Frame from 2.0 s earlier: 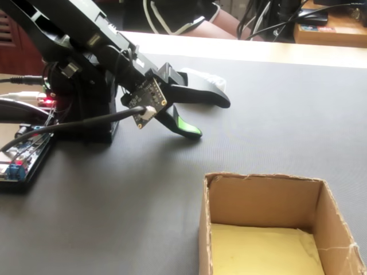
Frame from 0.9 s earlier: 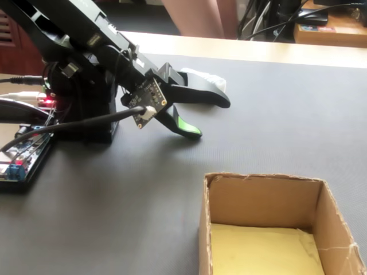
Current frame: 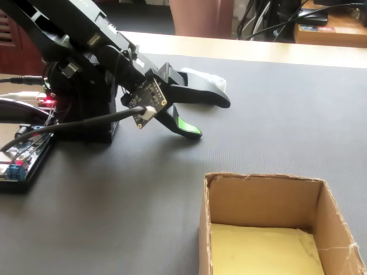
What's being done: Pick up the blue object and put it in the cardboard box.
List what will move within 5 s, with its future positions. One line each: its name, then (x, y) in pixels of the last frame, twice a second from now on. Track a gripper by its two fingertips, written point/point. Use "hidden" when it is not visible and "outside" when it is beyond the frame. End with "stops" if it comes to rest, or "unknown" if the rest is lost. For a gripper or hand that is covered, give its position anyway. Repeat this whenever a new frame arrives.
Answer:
black robot gripper: (200, 135)/(228, 105) (200, 135)/(228, 105) (200, 135)/(228, 105) (200, 135)/(228, 105) (200, 135)/(228, 105) (200, 135)/(228, 105) (200, 135)/(228, 105) (199, 132)/(228, 102) (194, 125)/(224, 95) (179, 120)/(210, 92) (186, 89)/(214, 59)

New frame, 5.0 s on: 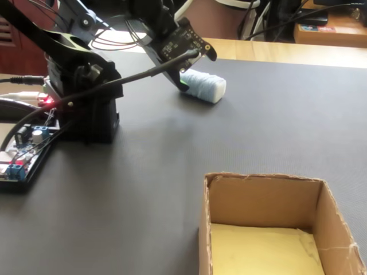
light blue yarn spool: (201, 85) (201, 85) (209, 82) (222, 76) (232, 76) (247, 88) (271, 116) (273, 166) (296, 239) (253, 234) (245, 233)
black robot gripper: (186, 89)/(214, 59) (186, 92)/(213, 69) (194, 93)/(217, 74) (213, 88)/(234, 68) (229, 90)/(251, 66) (239, 102)/(268, 79) (259, 130)/(294, 109) (264, 166)/(294, 152) (268, 162)/(291, 136) (266, 116)/(289, 80) (227, 122)/(254, 92)

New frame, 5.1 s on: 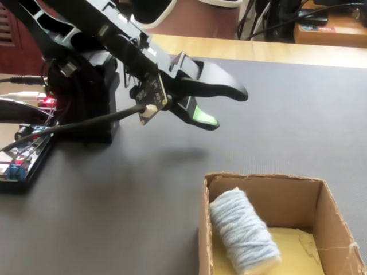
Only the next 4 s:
black robot gripper: (217, 126)/(245, 98) (202, 136)/(230, 111) stops

